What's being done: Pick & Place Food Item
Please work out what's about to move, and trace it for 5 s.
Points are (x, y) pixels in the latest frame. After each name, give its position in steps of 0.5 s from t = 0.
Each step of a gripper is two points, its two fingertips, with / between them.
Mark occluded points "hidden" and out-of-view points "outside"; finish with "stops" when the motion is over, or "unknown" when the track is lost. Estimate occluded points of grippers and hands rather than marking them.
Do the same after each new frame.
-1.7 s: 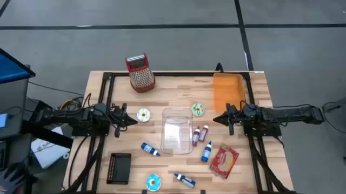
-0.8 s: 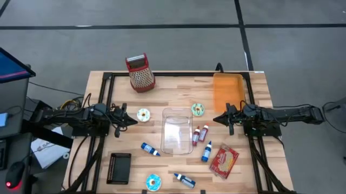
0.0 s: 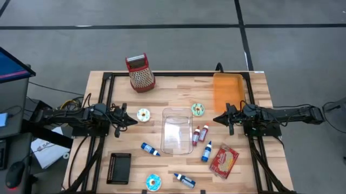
robot's left gripper: (138, 122)/(138, 123) (137, 108)/(137, 108) (132, 103)/(132, 104) (138, 111)/(138, 111) stops
robot's right gripper: (213, 120)/(213, 120) (213, 120)/(213, 120) (213, 118)/(213, 118) (223, 104)/(223, 104) (225, 119)/(225, 119) (224, 148)/(224, 148) (225, 150)/(225, 150) (226, 143)/(226, 143) (222, 145)/(222, 145) (226, 144)/(228, 140) (226, 147)/(229, 142)

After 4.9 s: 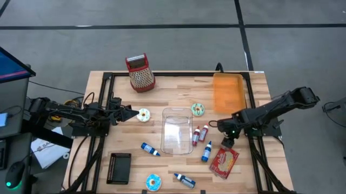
red food box: (224, 161) (224, 161) (224, 162) (222, 162) (227, 158) (242, 147) (226, 122) (227, 97) hidden hidden hidden
robot's right gripper: (226, 146)/(229, 141) (226, 149)/(228, 145) (226, 149)/(227, 148) (223, 149)/(223, 149) (229, 149)/(229, 149) (239, 149)/(239, 149) (226, 116)/(226, 116) (234, 81)/(234, 81) (236, 77)/(236, 77) (233, 76)/(233, 76) (228, 80)/(228, 80)

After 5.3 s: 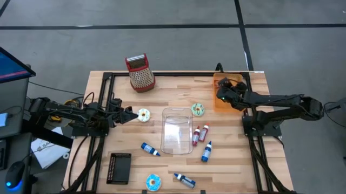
robot's left gripper: (138, 116)/(138, 116) (138, 116)/(138, 116) (138, 115)/(137, 115) (126, 109)/(126, 109) (130, 110)/(129, 111) (140, 137)/(138, 139) (137, 156)/(132, 166) (148, 147)/(144, 158) (152, 146)/(147, 156) (151, 144)/(146, 153) (146, 146)/(145, 150)
robot's right gripper: (225, 83)/(227, 85) (221, 89)/(225, 92) (220, 94)/(224, 95) (213, 111)/(214, 110) (211, 113)/(212, 112) (214, 114)/(214, 113) (215, 115)/(215, 114) (217, 113)/(216, 112) stops

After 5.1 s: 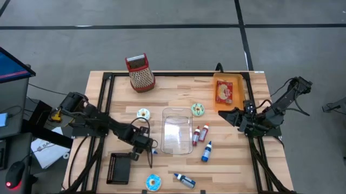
blue squeeze bottle: (148, 149) (150, 142) (181, 120) (180, 120) (179, 119) stops
robot's left gripper: (144, 146)/(143, 149) (151, 137)/(149, 142) (176, 116)/(175, 121) (175, 118)/(174, 123) (173, 115)/(173, 122) (167, 105)/(168, 115) (153, 106)/(153, 117) (151, 110)/(151, 121) (152, 110)/(151, 121) (153, 108)/(152, 119) (152, 104)/(153, 115)
robot's right gripper: (219, 114)/(218, 112) (217, 115)/(216, 114) (219, 111)/(219, 109) (217, 113)/(217, 111) (215, 116)/(215, 113) (207, 137)/(209, 137) (208, 154)/(213, 154) (204, 150)/(213, 152) (205, 151)/(214, 152) (207, 151)/(214, 151) (209, 151)/(214, 151)

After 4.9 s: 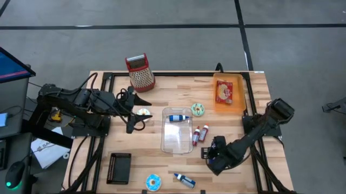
blue squeeze bottle: (212, 154) (201, 134) (184, 113) (181, 120) (177, 125) stops
robot's left gripper: (152, 105)/(153, 115) (150, 103)/(152, 113) (147, 107)/(149, 117) (144, 120)/(146, 129) (144, 123)/(146, 132) (145, 122)/(147, 131) (148, 121)/(150, 130) (146, 119)/(147, 128) (144, 117)/(145, 126) stops
robot's right gripper: (209, 152)/(214, 152) (196, 133)/(200, 131) (182, 118)/(184, 114) (176, 126)/(177, 122) (176, 125)/(178, 119) (180, 121)/(184, 115) (202, 124)/(212, 123) (204, 130)/(214, 133) (204, 129)/(213, 132) (206, 133)/(216, 135) (212, 136)/(220, 138)

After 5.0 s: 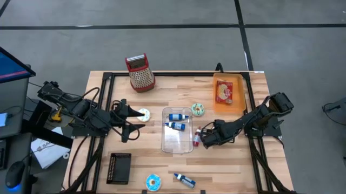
red squeeze bottle: (205, 133) (203, 132) (188, 123) (180, 129) (177, 136) stops
robot's right gripper: (212, 136)/(220, 138) (206, 138)/(210, 139) (184, 125)/(187, 122) (178, 134)/(180, 130) (177, 134)/(179, 128) (193, 121)/(200, 118) (202, 123)/(209, 125) (197, 127)/(203, 131) (198, 130)/(204, 133) (198, 130)/(204, 134) (201, 133)/(205, 135)

